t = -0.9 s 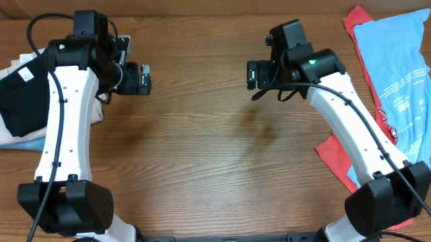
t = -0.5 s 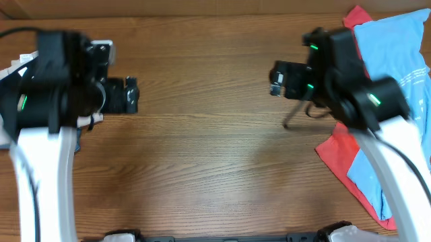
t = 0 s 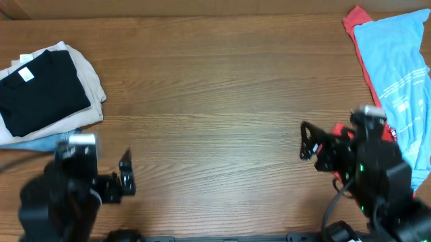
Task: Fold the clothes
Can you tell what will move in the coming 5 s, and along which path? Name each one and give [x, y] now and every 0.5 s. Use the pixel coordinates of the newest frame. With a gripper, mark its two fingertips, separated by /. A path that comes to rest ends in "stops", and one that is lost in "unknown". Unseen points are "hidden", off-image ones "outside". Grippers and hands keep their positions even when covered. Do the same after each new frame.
robot's left gripper: [80, 153]/[127, 151] [81, 161]/[127, 158] [81, 161]/[127, 158] [81, 161]/[127, 158] [80, 161]/[126, 157] [80, 161]/[126, 157] [80, 161]/[126, 157] [80, 161]/[126, 157] [81, 162]/[127, 159] [99, 162]/[139, 158] [98, 137]/[138, 134]
robot's right gripper: [304, 128]/[342, 132] [309, 144]/[348, 151] [309, 144]/[348, 151] [324, 131]/[363, 140] [333, 130]/[370, 135] [326, 128]/[361, 131] [314, 135]/[347, 136] stops

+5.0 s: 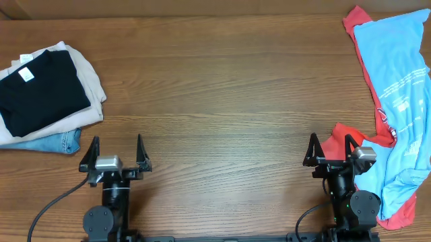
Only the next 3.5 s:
robot's left gripper: [98, 137]/[138, 134] [110, 143]/[147, 142] stops

